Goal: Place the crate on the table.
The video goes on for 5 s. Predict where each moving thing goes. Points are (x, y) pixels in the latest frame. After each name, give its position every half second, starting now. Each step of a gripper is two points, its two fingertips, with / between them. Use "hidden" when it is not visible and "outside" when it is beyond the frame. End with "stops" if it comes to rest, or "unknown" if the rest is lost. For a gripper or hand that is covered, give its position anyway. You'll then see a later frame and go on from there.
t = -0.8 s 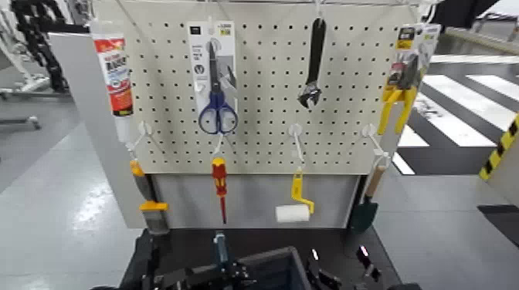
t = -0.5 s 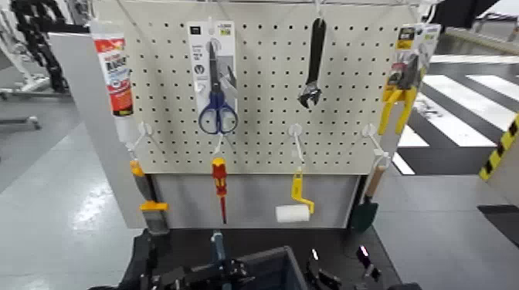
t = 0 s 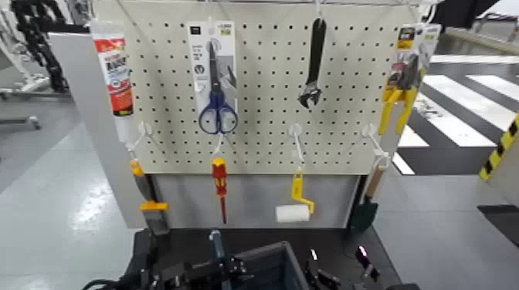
dark blue crate with handle: (234, 277) (236, 274) (238, 271) (240, 268) (243, 268) stops
robot's left gripper: (252, 264)/(251, 263) (255, 257)/(255, 256) (262, 252)/(262, 251) (268, 246)/(268, 245) (276, 245)/(276, 244) (275, 246)/(275, 246) (275, 247)/(275, 244) (266, 247)/(266, 232) (245, 239)/(252, 226) (215, 238)/(235, 231) (178, 231)/(209, 230)

